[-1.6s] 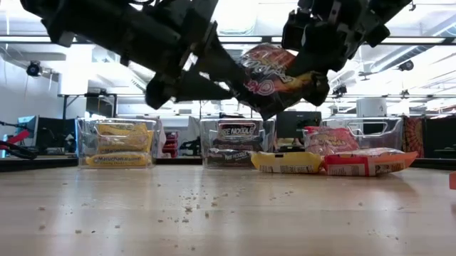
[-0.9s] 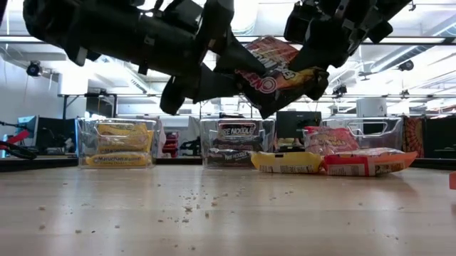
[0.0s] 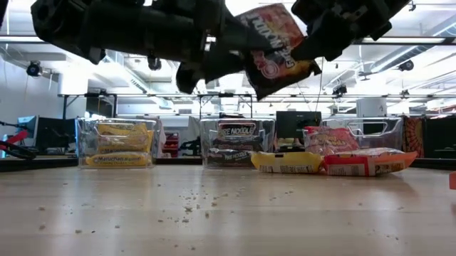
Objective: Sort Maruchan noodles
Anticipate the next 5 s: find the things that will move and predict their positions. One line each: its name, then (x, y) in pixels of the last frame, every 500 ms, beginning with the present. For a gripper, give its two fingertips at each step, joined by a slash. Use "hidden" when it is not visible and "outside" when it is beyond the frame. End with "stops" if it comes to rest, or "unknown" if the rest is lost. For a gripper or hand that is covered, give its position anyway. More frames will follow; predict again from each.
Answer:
black Fire Noodle packet: (275, 50) (277, 47) (279, 43) (283, 39) (287, 34) (290, 29) (293, 24) (292, 24) (293, 25) (289, 30) (253, 68)
robot's left gripper: (258, 60)/(268, 42) (259, 57)/(269, 38) (256, 60)/(266, 41) (255, 67)/(265, 48) (254, 65)/(265, 47) (259, 52)/(268, 33) (266, 37)/(273, 16) (274, 30)/(280, 14) (276, 26)/(279, 18) (274, 35)/(277, 28) (246, 72)/(249, 69)
robot's right gripper: (289, 60)/(281, 67) (290, 57)/(281, 64) (293, 51)/(285, 58) (288, 60)/(284, 65) (302, 36)/(293, 45) (304, 33)/(294, 43) (309, 24)/(297, 34) (305, 26)/(294, 37) (308, 23)/(293, 41) (329, 5)/(309, 33) (340, 21)/(324, 44)

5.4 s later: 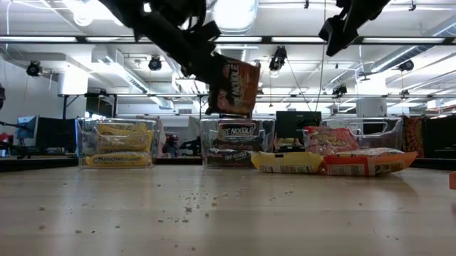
black Fire Noodle packet: (234, 87) (232, 113) (237, 116) (239, 132) (238, 142) stops
robot's left gripper: (228, 88)/(229, 88) (225, 109)/(224, 109) (233, 119)/(232, 118) (225, 114)/(224, 112) (226, 116)/(226, 117) (234, 90)/(235, 89) (200, 75)/(202, 71) (204, 66)/(207, 54) (237, 68)/(240, 54) (275, 80)/(282, 66) (272, 83)/(279, 69)
robot's right gripper: (346, 33)/(330, 54) (358, 53)/(342, 72) (366, 61)/(349, 78) (362, 59)/(345, 77) (342, 49)/(326, 68) (341, 48)/(325, 67) (339, 47)/(323, 66) (339, 46)/(323, 66) (338, 45)/(321, 65) (306, 22)/(298, 48) (348, 90)/(354, 100)

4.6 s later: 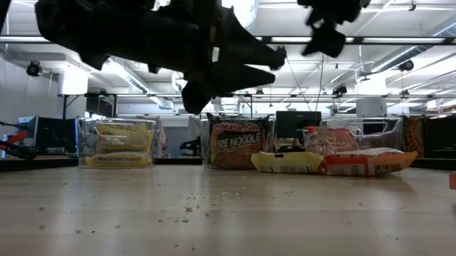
red-orange Saucy Noods packet: (368, 163) (368, 163) (372, 163) (380, 163) (388, 164) (393, 164) (400, 164) (399, 164) (391, 164) (385, 163) (373, 164)
robot's left gripper: (274, 78)/(282, 63) (272, 85)/(279, 71) (272, 85)/(279, 71) (272, 85)/(279, 72) (272, 93)/(280, 79) (309, 144)/(317, 127) (319, 146)/(326, 128) (316, 147)/(327, 122) (324, 154)/(341, 132) (319, 160)/(336, 138) (314, 169)/(331, 147)
robot's right gripper: (306, 25)/(302, 53) (357, 103)/(366, 112) (351, 136)/(359, 143) (364, 150)/(369, 152) (372, 138)/(367, 147) (394, 135)/(390, 148) (417, 154)/(410, 161) (417, 157)/(407, 162) (408, 152)/(395, 158) (399, 156)/(384, 161) (405, 185)/(386, 184)

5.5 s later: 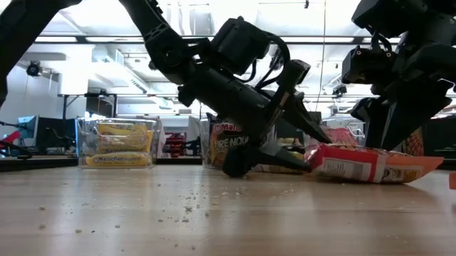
red-orange Saucy Noods packet: (373, 164) (374, 164) (374, 164) (375, 162) (376, 157) (378, 151) (385, 150) (388, 148) (390, 147) (393, 146) (393, 145)
robot's left gripper: (310, 175)/(329, 152) (300, 178)/(321, 159) (322, 174)/(342, 153) (327, 165)/(339, 151) (331, 154)/(342, 141) (343, 139)/(350, 127) (349, 129)/(355, 119) (356, 120)/(361, 113) (361, 117)/(365, 110) (369, 105)/(373, 97) (369, 104)/(373, 96)
robot's right gripper: (400, 182)/(382, 182) (404, 184)/(386, 183) (403, 184)/(384, 183) (400, 174)/(383, 175) (398, 126)/(384, 136) (389, 113)/(386, 128) (394, 112)/(390, 128) (396, 104)/(386, 123) (408, 100)/(392, 121) (411, 101)/(389, 125) (433, 115)/(405, 141)

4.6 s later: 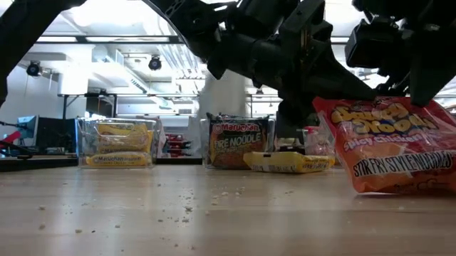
red-orange Saucy Noods packet: (393, 146) (393, 145) (394, 144) (397, 142) (388, 132) (369, 118) (351, 103) (348, 118) (345, 133) (344, 141) (345, 144)
robot's left gripper: (370, 104)/(373, 96) (369, 104)/(373, 96) (369, 93)/(373, 83) (340, 81)/(344, 62) (317, 97)/(321, 82) (326, 94)/(329, 78) (333, 102)/(337, 85) (338, 101)/(342, 82) (333, 107)/(335, 88) (330, 109)/(332, 89) (331, 107)/(332, 87)
robot's right gripper: (417, 104)/(392, 129) (430, 114)/(405, 138) (424, 119)/(410, 133) (436, 120)/(421, 134) (402, 99)/(392, 107) (350, 70)/(347, 72) (355, 91)/(355, 92) (349, 112)/(348, 113) (349, 128)/(347, 127) (342, 127)/(342, 126) (332, 102)/(333, 99)

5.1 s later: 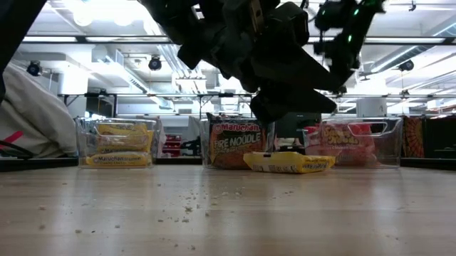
red-orange Saucy Noods packet: hidden hidden hidden hidden hidden hidden (426, 176) (361, 173) (319, 166) (316, 162) (316, 160)
robot's left gripper: (331, 106)/(333, 86) (351, 91)/(360, 65) (352, 118)/(371, 89) (445, 121)/outside (446, 114)/outside (442, 103)/outside (442, 99)/outside (392, 87)/(428, 53) (315, 120)/(341, 104) (292, 129)/(313, 119) (240, 124)/(254, 121)
robot's right gripper: (330, 93)/(333, 92) (356, 62)/(360, 78) (420, 72)/(418, 97) outside outside outside outside (427, 156)/(387, 164) (372, 107)/(348, 122) (378, 151)/(357, 156) (381, 165)/(362, 168)

